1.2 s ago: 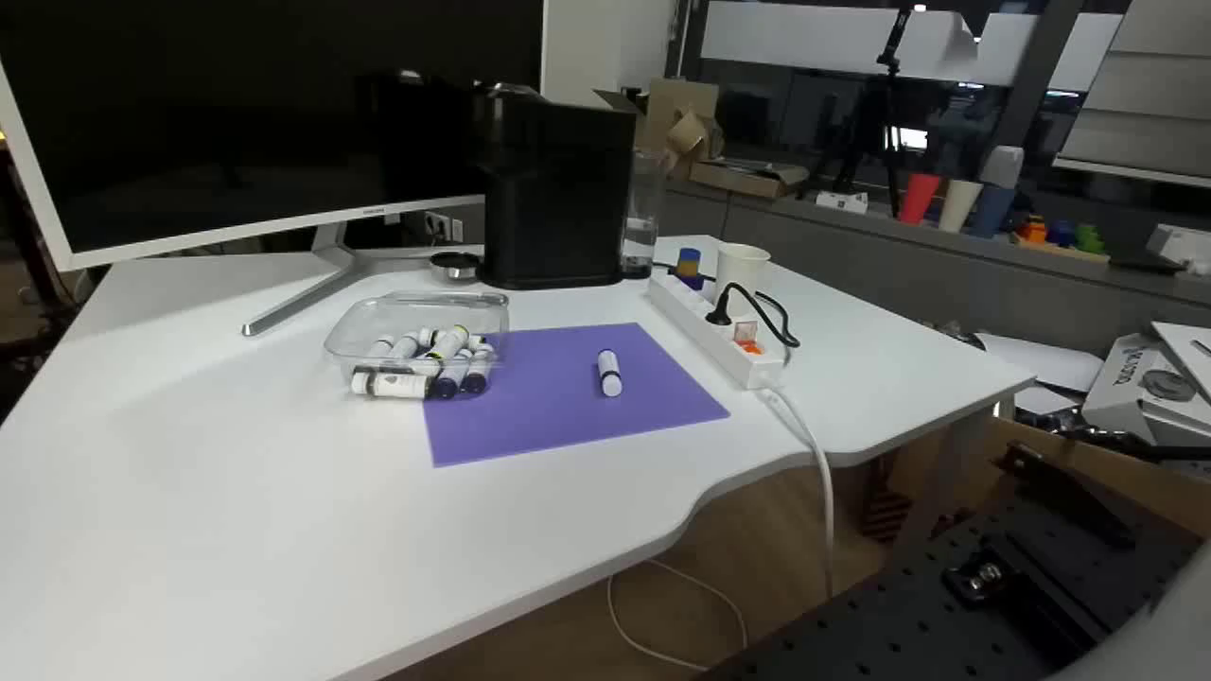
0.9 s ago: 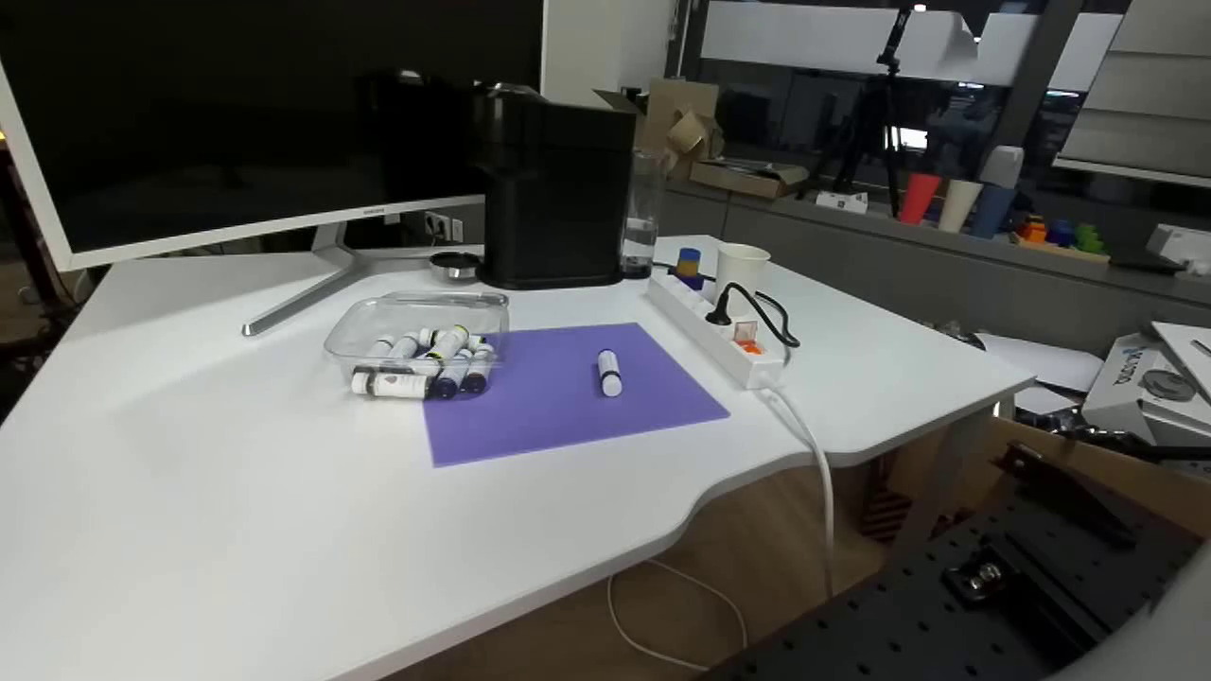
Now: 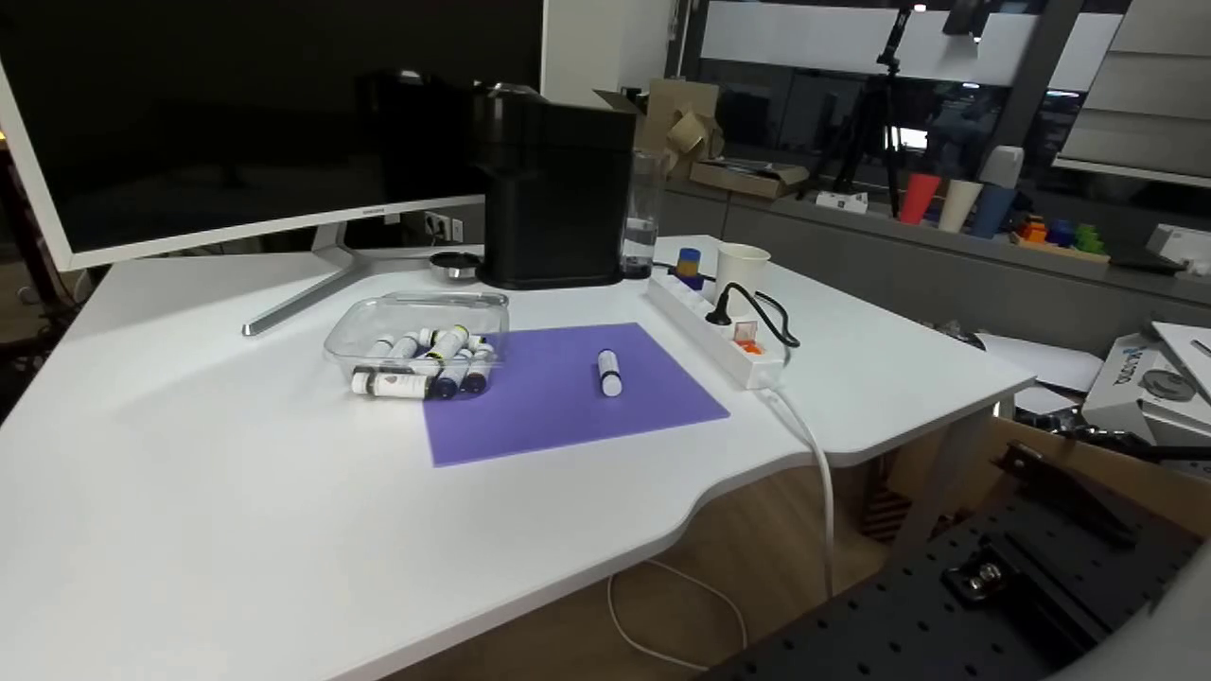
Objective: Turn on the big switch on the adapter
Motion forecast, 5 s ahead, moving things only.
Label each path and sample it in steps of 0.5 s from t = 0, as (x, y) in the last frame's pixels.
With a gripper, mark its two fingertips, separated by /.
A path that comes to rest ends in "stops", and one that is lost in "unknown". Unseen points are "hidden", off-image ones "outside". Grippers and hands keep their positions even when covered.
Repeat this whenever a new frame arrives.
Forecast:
white power strip with orange switch: (713, 331) (713, 331) (713, 331) (713, 331) (713, 331) (713, 331) (713, 331) (713, 331) (715, 331) (727, 333) (737, 335)
gripper: (948, 34)/(897, 1) (874, 165)/(823, 159) (837, 237)/(810, 242) (816, 291)/(814, 292) (808, 302)/(808, 302) (786, 329)/(785, 329) (766, 336)/(766, 336) (753, 343)/(753, 343) (753, 346)/(753, 346) (763, 348)/(762, 348) (778, 352)/(777, 352)

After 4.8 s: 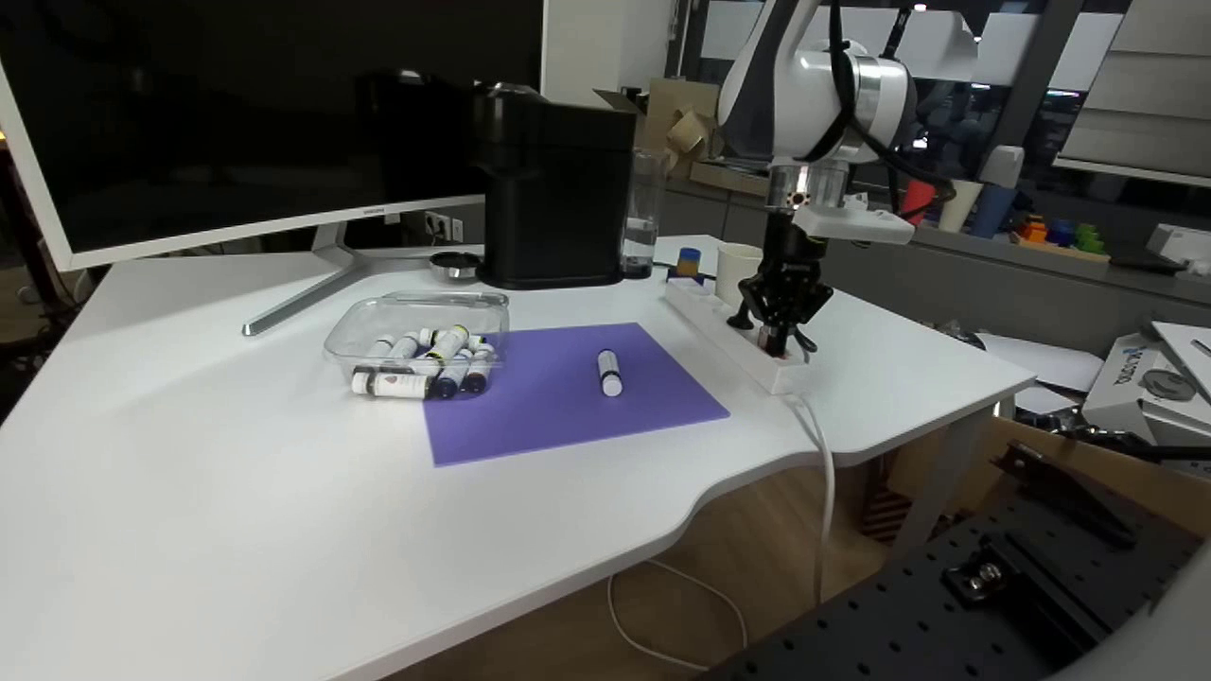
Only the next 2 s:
gripper: (775, 351)/(774, 351) (781, 354)/(781, 354) (792, 357)/(792, 357) (780, 274)/(774, 272) (828, 127)/(792, 117)

